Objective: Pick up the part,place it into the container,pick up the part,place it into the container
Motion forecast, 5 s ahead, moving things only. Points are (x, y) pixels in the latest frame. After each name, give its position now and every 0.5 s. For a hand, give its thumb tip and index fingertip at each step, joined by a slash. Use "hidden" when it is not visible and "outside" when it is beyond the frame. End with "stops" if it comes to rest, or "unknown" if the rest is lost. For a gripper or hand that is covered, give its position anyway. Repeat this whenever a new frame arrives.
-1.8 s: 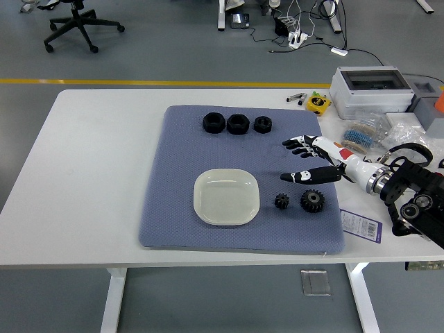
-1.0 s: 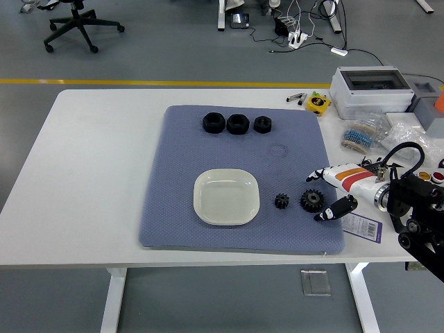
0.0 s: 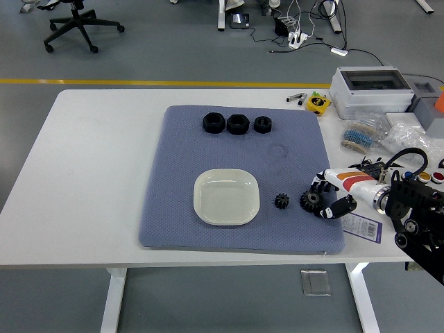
large black gear: (312, 200) (313, 197) (309, 194) (303, 187) (274, 178) (231, 182) (205, 190) (193, 195) (191, 196) stops
white square dish: (226, 197) (226, 197) (226, 197) (226, 197) (226, 197) (226, 197) (224, 195) (218, 191) (210, 188) (203, 185) (204, 185)
five-fingered robot hand: (316, 214)/(312, 189) (317, 210)/(313, 185) (314, 206)/(309, 183) (307, 199)/(302, 176) (278, 191)/(273, 167) (234, 195)/(228, 170) (216, 200)/(212, 161) (221, 192)/(222, 139) (249, 173)/(255, 125) (268, 191)/(272, 150) (271, 210)/(275, 185)

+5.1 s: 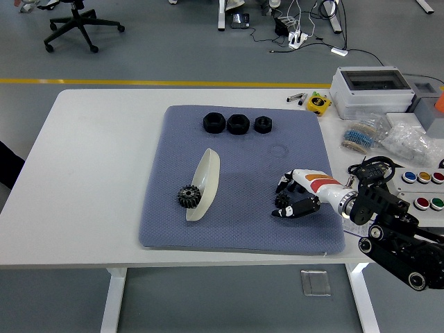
large black gear: (189, 196) (189, 196) (190, 196) (195, 197) (217, 200) (225, 201) stops
small black gear: (282, 201) (282, 202) (284, 202) (286, 197) (281, 182) (249, 188) (226, 209) (224, 217) stops
white square dish: (204, 185) (204, 185) (205, 185) (212, 189) (221, 197) (225, 200) stops
five-fingered robot hand: (272, 213)/(276, 191) (276, 211)/(280, 194) (279, 209)/(282, 195) (280, 202)/(283, 189) (275, 187)/(279, 174) (246, 192)/(247, 180) (219, 212)/(213, 175) (230, 187)/(232, 137) (275, 139)/(292, 106) (316, 118)/(317, 113) (382, 97)/(356, 108)
human hand, with black watch on the right: outside (75, 19)/(78, 37) (196, 120)/(206, 137) (232, 160)/(224, 160) (244, 170)/(229, 169) (243, 170)/(228, 172) (176, 130)/(183, 142) (97, 86)/(112, 92) (1, 81)/(8, 80) outside outside
human hand, with bead bracelet on the left: outside outside outside (18, 50)/(14, 55) (24, 54)/(19, 59) (27, 56)/(22, 61) (22, 59)/(18, 64) outside outside outside outside

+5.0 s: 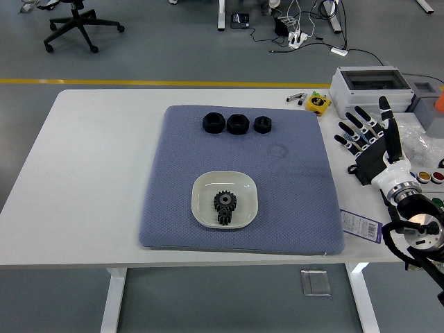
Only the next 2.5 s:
five-fingered robot hand: (382, 97)/(356, 108) (389, 102)/(362, 111) (382, 104)/(356, 111) (378, 108)/(352, 115) (384, 109)/(357, 116) (381, 112)/(359, 119)

